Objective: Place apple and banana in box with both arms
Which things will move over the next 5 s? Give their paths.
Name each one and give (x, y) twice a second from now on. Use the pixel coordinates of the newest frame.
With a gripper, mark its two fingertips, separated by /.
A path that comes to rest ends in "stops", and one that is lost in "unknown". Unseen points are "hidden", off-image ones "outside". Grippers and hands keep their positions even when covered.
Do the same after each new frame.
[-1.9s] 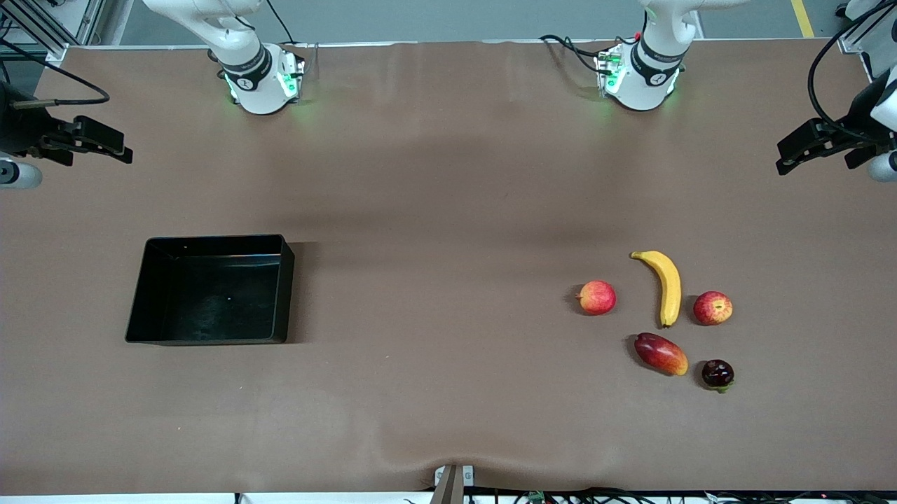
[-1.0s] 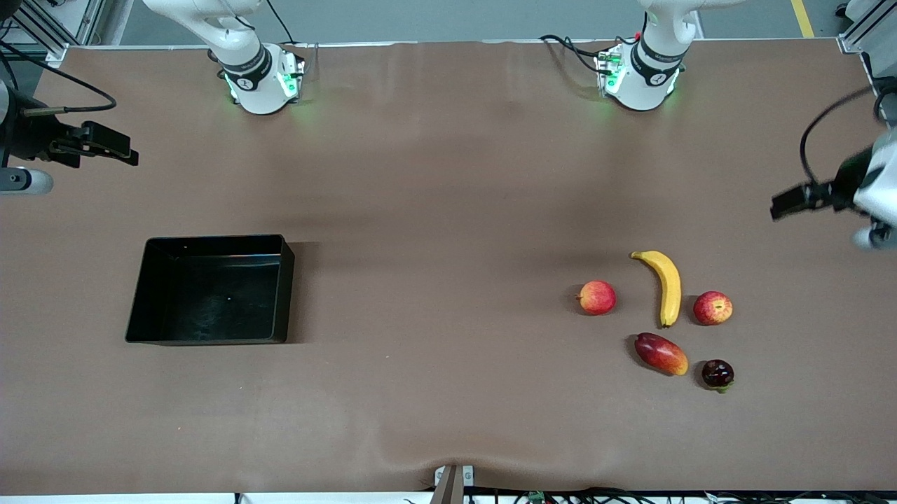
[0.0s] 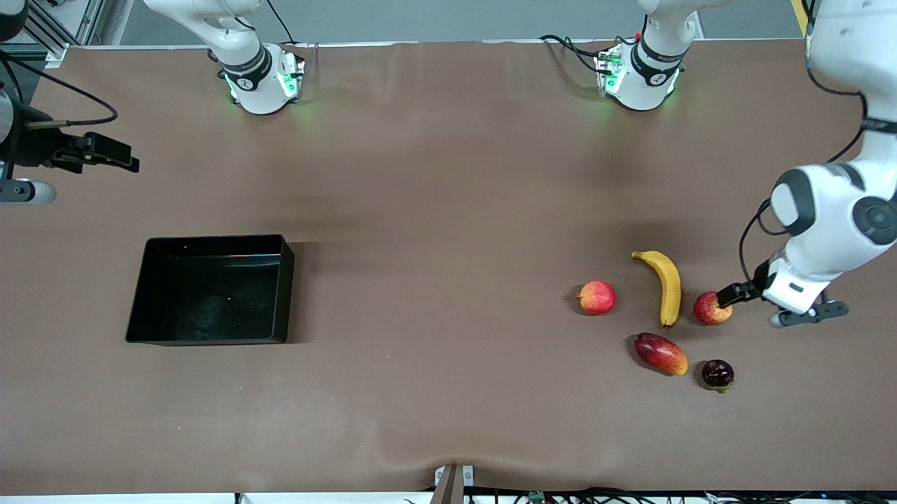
black box: (212, 290) (212, 290) (212, 290) (212, 290) (212, 290) (212, 290) (245, 288) (308, 283) (387, 263) (463, 241) (501, 218)
red-yellow apple: (712, 308) (712, 308) (712, 308) (719, 309) (739, 289) (700, 270) (675, 262) (671, 256) (675, 258) (673, 257) (652, 253)
robot's left gripper: (722, 306)/(760, 298) (706, 316)/(742, 310) (698, 315)/(730, 309) (704, 316)/(733, 311) (724, 296)/(757, 291) (685, 278)/(717, 268) (657, 273)/(687, 258) (657, 268)/(687, 252) (660, 270)/(691, 255) (659, 270)/(690, 255) (638, 266)/(668, 250)
robot's right gripper: (83, 167)/(135, 166) (55, 172)/(106, 172) (85, 226)/(131, 227) (113, 280)/(152, 284) (124, 299)/(160, 300) (148, 293)/(166, 292) (181, 295)/(183, 295) (234, 298)/(236, 297) (316, 278)/(318, 278) (388, 247)/(390, 247) (429, 217)/(436, 216)

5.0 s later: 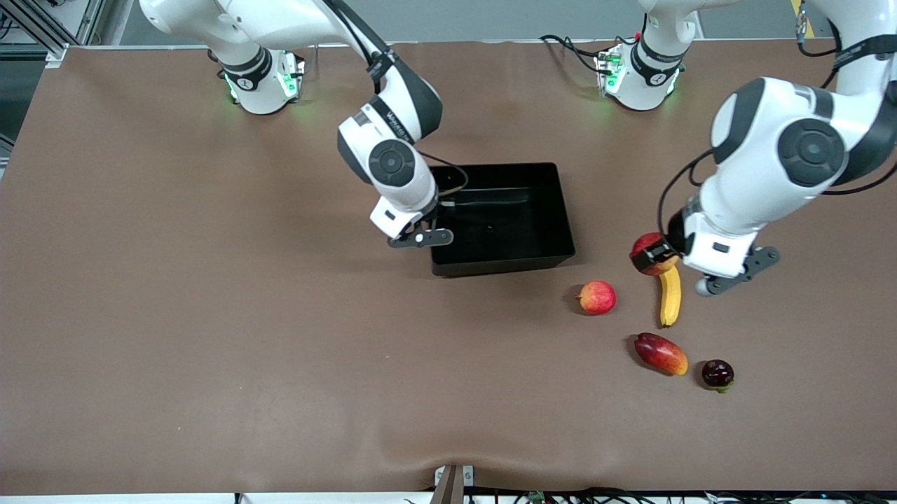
red-yellow apple: (653, 253) (603, 244) (553, 235) (547, 215) stops
robot's left gripper: (640, 267)/(670, 250) (562, 268)/(589, 250) (540, 251)/(566, 234) (533, 223)/(557, 208) (536, 217)/(559, 205) (535, 238)/(565, 221) (594, 279)/(632, 257) (707, 277)/(756, 258) (761, 244)/(821, 231) (788, 200)/(851, 191) (782, 162)/(843, 154)
robot's right gripper: (428, 217)/(435, 216) (440, 219)/(461, 218) (413, 224)/(453, 223) (332, 234)/(376, 233) (213, 243)/(256, 237) (140, 224)/(189, 215) (83, 170)/(137, 161) (71, 149)/(126, 145) (58, 157)/(115, 153) (53, 161)/(110, 158) (71, 179)/(126, 176)

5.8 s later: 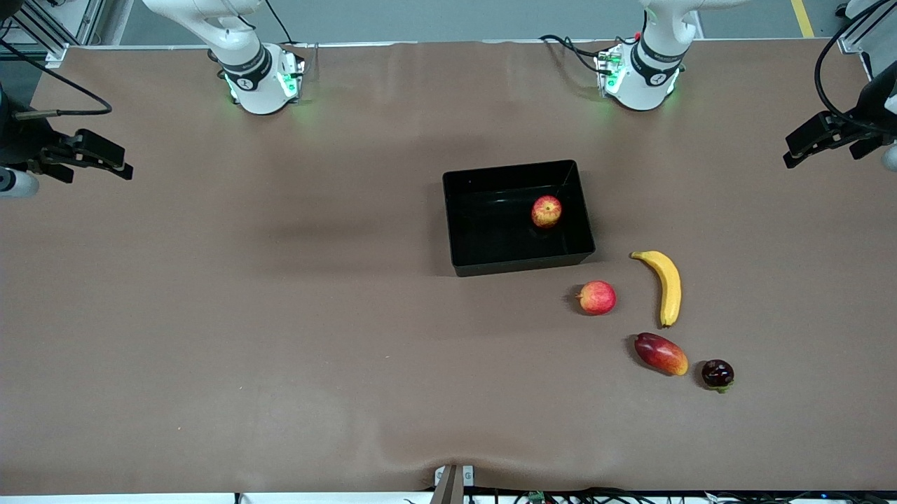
yellow banana: (666, 284) (666, 284) (666, 284) (667, 284) (670, 283) (667, 260) (569, 247) (516, 246) (500, 237) (489, 226) (487, 224)
robot's left gripper: (788, 164)/(849, 155) (769, 195)/(824, 186) (708, 268)/(751, 262) (665, 285)/(702, 280) (666, 282)/(681, 280) (667, 259)/(683, 256) (566, 241)/(581, 236) (506, 244)/(521, 239) (492, 234)/(506, 228) (481, 213)/(495, 207) (480, 220)/(493, 214)
robot's right gripper: (74, 177)/(129, 174) (77, 177)/(132, 173) (70, 176)/(126, 172) (62, 174)/(118, 171) (62, 175)/(118, 173) (60, 176)/(116, 174) (43, 172)/(98, 173) (32, 171)/(86, 174) (44, 191)/(97, 193) (64, 214)/(117, 213) (75, 224)/(129, 223)

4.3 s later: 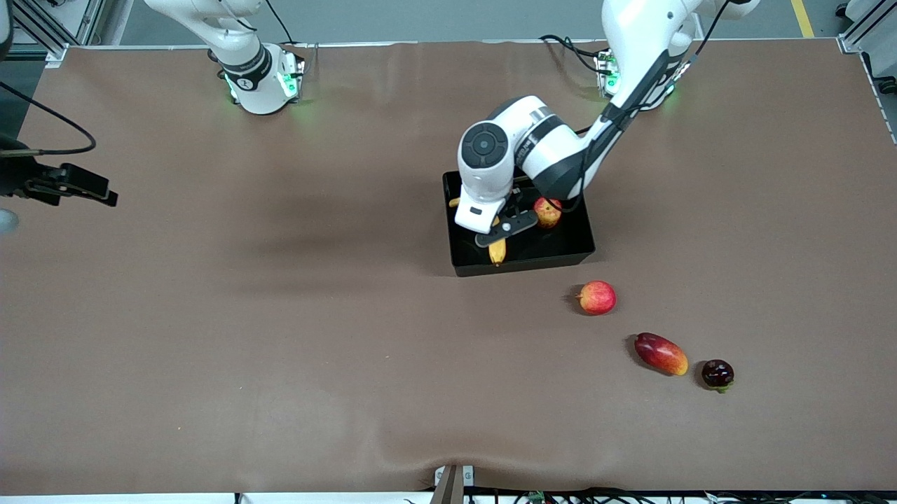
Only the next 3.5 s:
robot's left gripper: (484, 219)/(497, 213) (480, 214)/(493, 208) (479, 231)/(499, 222) (535, 281)/(572, 262) (681, 271)/(731, 253) (749, 221)/(810, 212) (772, 168)/(832, 164) (777, 163)/(838, 158)
robot's right gripper: (61, 201)/(114, 201) (66, 222)/(120, 222) (88, 230)/(141, 228) (74, 237)/(125, 237) (80, 202)/(131, 200) (84, 173)/(136, 171) (73, 162)/(127, 160) (63, 150)/(119, 147)

